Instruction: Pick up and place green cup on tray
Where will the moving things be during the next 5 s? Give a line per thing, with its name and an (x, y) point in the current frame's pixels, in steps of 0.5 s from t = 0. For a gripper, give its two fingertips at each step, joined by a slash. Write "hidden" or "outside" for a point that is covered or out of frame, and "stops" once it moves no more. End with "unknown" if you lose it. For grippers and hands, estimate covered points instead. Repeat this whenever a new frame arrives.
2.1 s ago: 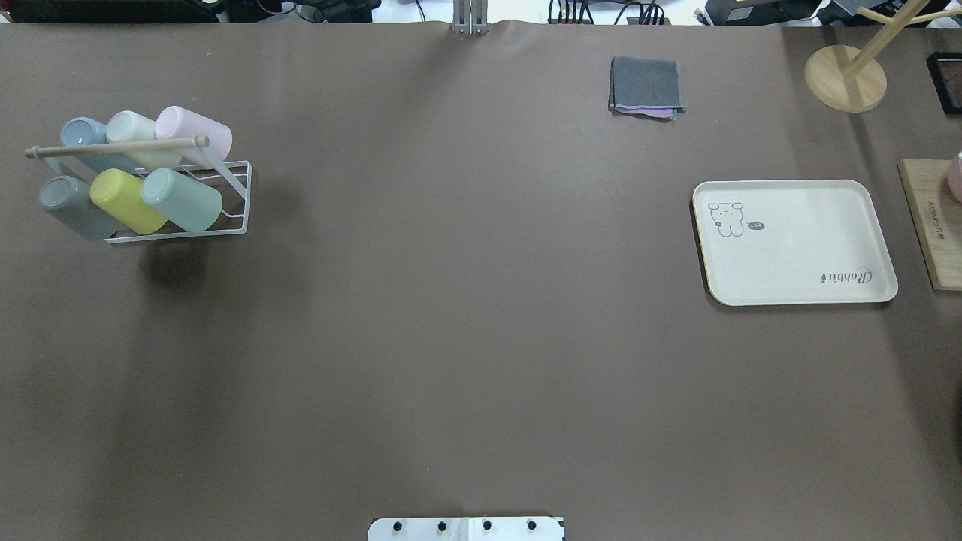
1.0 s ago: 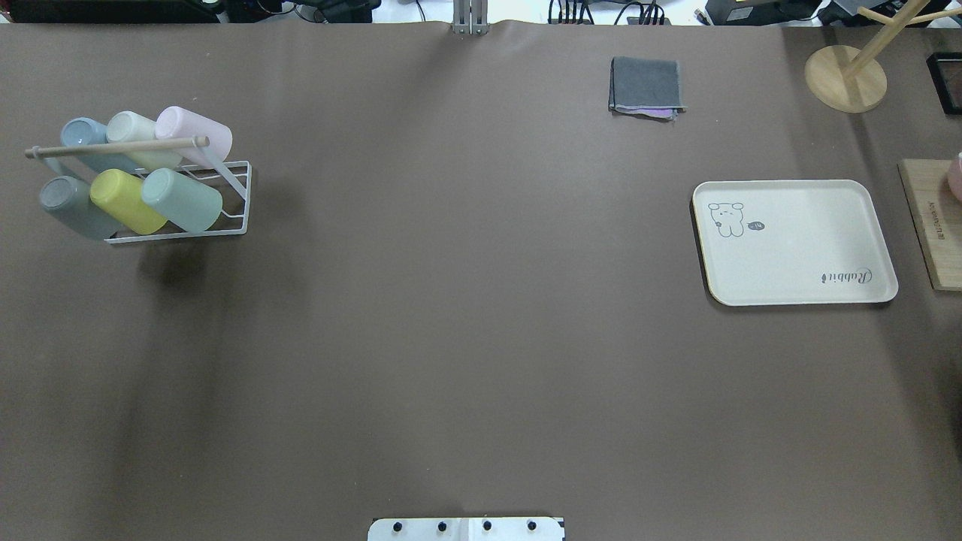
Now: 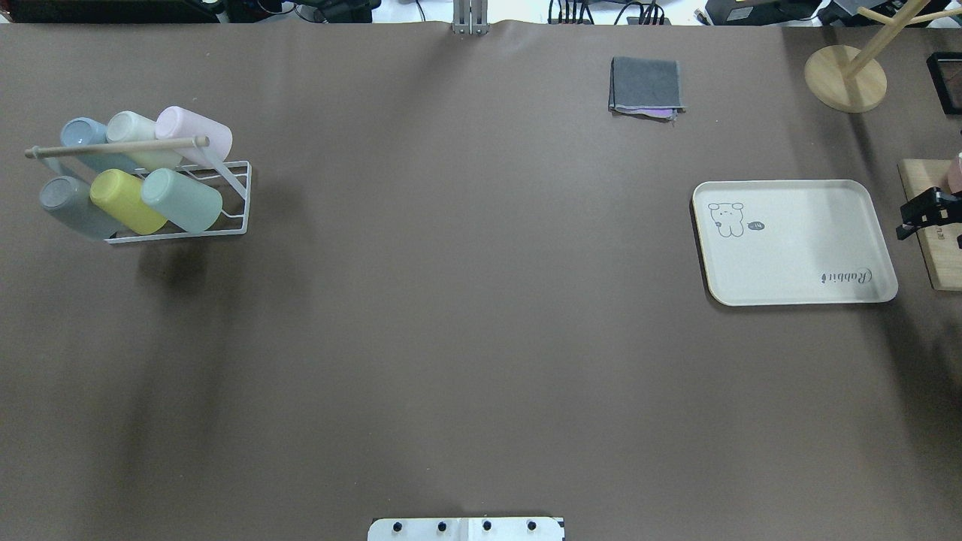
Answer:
white rabbit tray: (794, 242) (794, 242) (794, 242) (794, 242) (794, 242) (794, 242) (796, 235) (789, 226) (774, 222) (750, 212) (689, 203)
robot's left gripper: outside outside outside outside/(67, 156) (92, 194)/(163, 205) (178, 229)/(229, 280) (197, 207)/(203, 274) (193, 224)/(161, 272) (210, 234)/(155, 263) (207, 228)/(147, 251) (198, 207)/(137, 230)
robot's right gripper: (901, 237)/(958, 245) (862, 242)/(915, 249) (856, 248)/(903, 253) (866, 258)/(906, 262) (881, 269)/(902, 272) (885, 271)/(901, 273) (884, 270)/(897, 272) (886, 269)/(890, 270) (879, 258)/(882, 259) (853, 238)/(856, 238) (806, 222)/(809, 222)

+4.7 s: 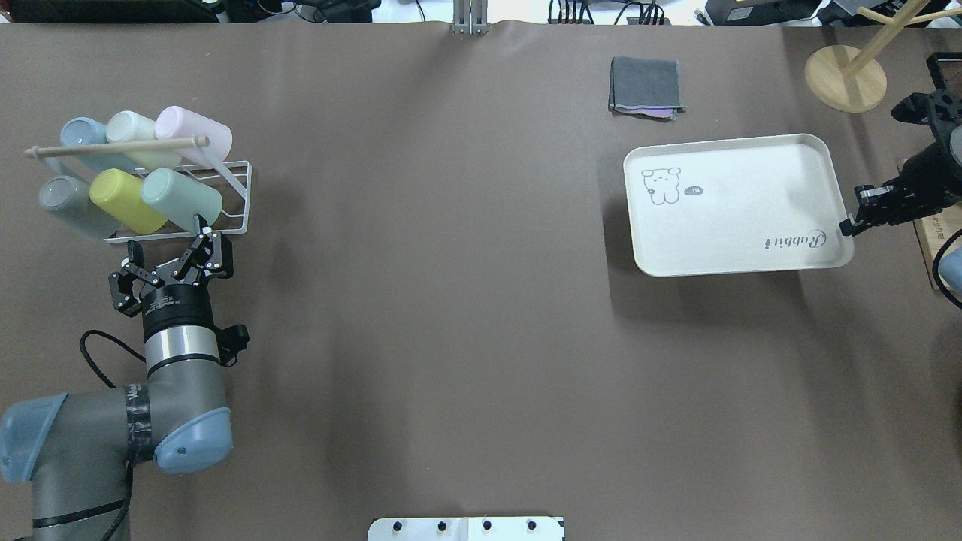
white rabbit tray: (737, 206) (661, 201) (563, 214) (463, 233) (421, 265) (419, 284) stops
green cup: (182, 200) (182, 200) (182, 200) (182, 200) (182, 200) (181, 199) (176, 197) (174, 196) (174, 194) (171, 191) (160, 186)
robot's left gripper: (199, 217)/(138, 240) (203, 201)/(143, 225) (205, 189)/(148, 215) (206, 187)/(150, 213) (210, 183)/(155, 207) (208, 182)/(153, 206) (201, 173)/(145, 198) (203, 174)/(147, 198) (200, 173)/(152, 194) (193, 172)/(151, 191) (185, 165)/(143, 184)
robot's right gripper: (841, 232)/(843, 232) (773, 219)/(775, 219) (656, 231)/(659, 232) (564, 262)/(567, 262) (519, 298)/(522, 298) (513, 310)/(518, 311) (518, 277)/(558, 283) (604, 240)/(657, 243) (745, 240)/(792, 233) (885, 244)/(937, 240) outside

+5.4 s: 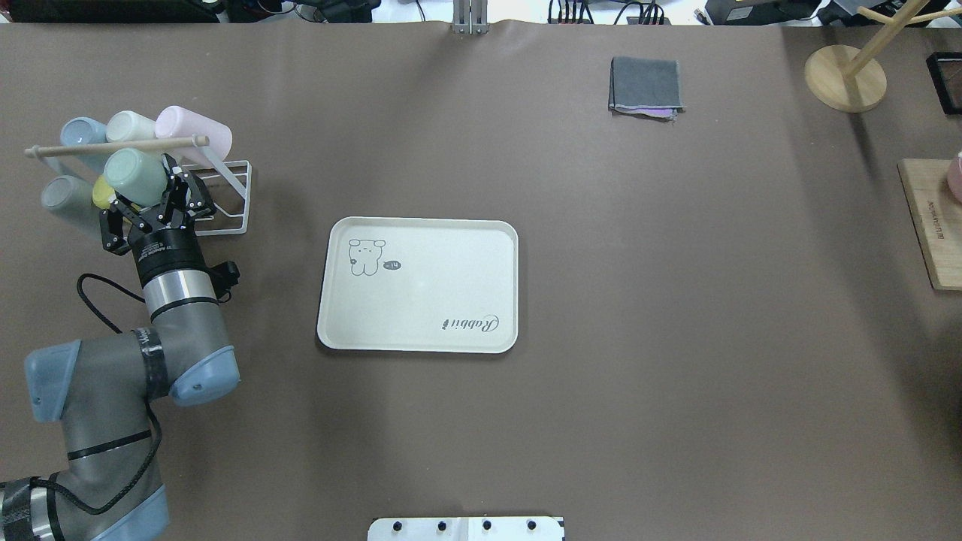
green cup: (141, 179) (112, 158) (163, 165) (226, 176) (289, 198) (353, 227) (417, 256) (434, 267) (436, 273) (441, 276) (448, 274)
robot's left gripper: (165, 156)/(121, 175) (142, 133)/(95, 153) (147, 108)/(114, 135) (217, 126)/(213, 162) (297, 172)/(315, 214) (374, 217)/(400, 258) (436, 240)/(460, 277) (428, 258)/(450, 293) (434, 264)/(455, 297) (442, 263)/(463, 295) (447, 261)/(469, 294)

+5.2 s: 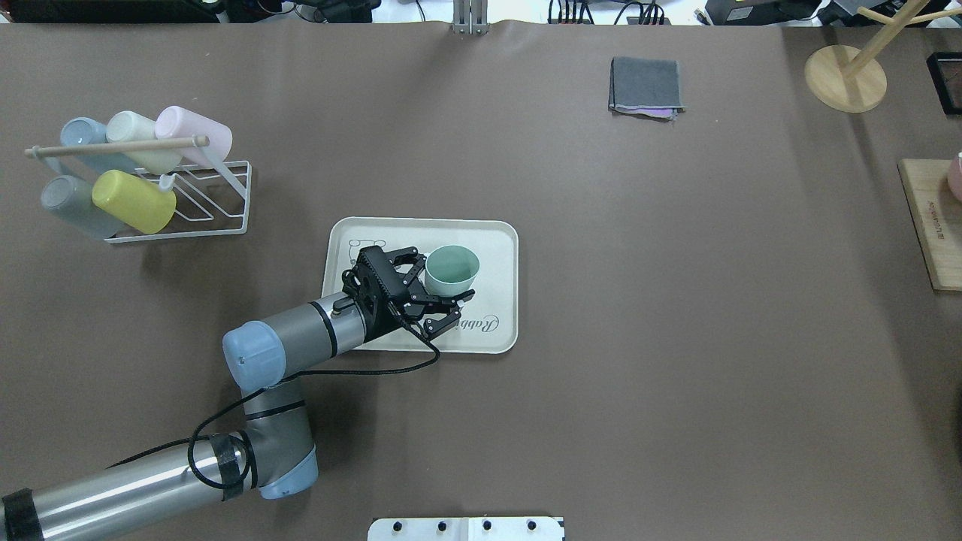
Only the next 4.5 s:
robot's left gripper: (450, 260)/(473, 292) (445, 255)/(474, 298) (450, 246)/(481, 291) (437, 227)/(470, 273) (427, 150)/(469, 197) (333, 37)/(387, 83) outside/(157, 6) outside outside outside

